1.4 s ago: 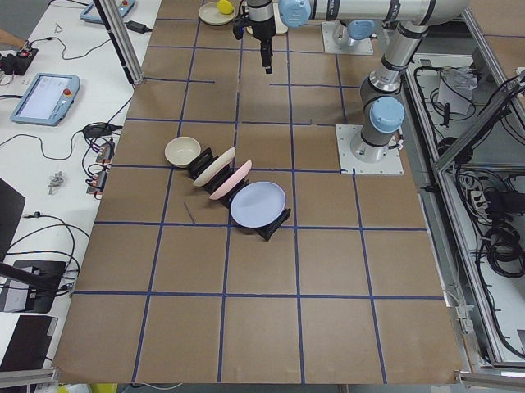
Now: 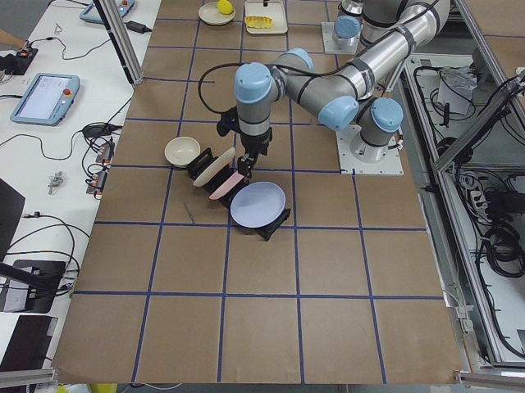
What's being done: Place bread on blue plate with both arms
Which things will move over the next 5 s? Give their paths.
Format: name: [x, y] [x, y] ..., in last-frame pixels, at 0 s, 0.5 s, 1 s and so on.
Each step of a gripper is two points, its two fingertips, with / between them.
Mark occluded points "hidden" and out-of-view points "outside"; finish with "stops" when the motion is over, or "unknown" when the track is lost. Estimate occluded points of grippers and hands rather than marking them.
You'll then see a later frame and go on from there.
blue plate: [258, 205] [258, 205] [258, 205] [258, 205] [258, 205] [265, 191] [282, 160] [286, 122] [268, 102] [250, 86] [242, 80]
robot's left gripper: [250, 177]/[264, 156] [241, 222]/[256, 199] [239, 234]/[252, 212] [238, 235]/[250, 215] [243, 228]/[246, 224] [245, 220]/[246, 218] [264, 188]/[264, 187] [274, 142]/[275, 141] [256, 110]/[256, 109] [244, 96]/[244, 95] [241, 90]/[241, 87]
robot's right gripper: [266, 7]/outside [264, 15]/[262, 4] [261, 20]/[259, 9] [259, 25]/[258, 15] [259, 27]/[258, 20] [259, 27]/[258, 22] [258, 24]/[258, 21] [257, 19]/[257, 16] [257, 9]/[257, 7] [252, 2]/outside outside

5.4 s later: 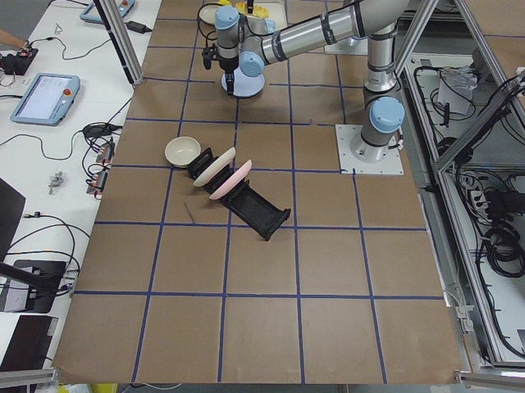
yellow bread: [252, 11] [246, 30] [241, 42] [239, 53] [240, 63] [242, 72] stops
robot's left gripper: [231, 95]/[231, 82] [232, 88]/[232, 72] [252, 94]/[247, 76] [253, 86]/[249, 68] [256, 83]/[253, 66] [258, 84]/[256, 67] [254, 81]/[255, 64] stops
robot's right gripper: [251, 15]/[251, 13] [256, 37]/[256, 34] [245, 47]/[245, 45] [237, 59]/[238, 56] [241, 71]/[242, 68] [243, 77]/[243, 73] [244, 80]/[245, 70] [242, 78]/[243, 65] [240, 74]/[241, 62] [231, 48]/[234, 37] [224, 28]/[228, 16]

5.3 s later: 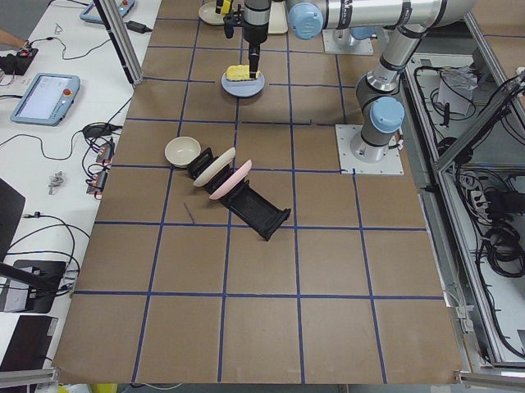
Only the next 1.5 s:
robot's right gripper: [219, 15]/[220, 4] outside outside outside

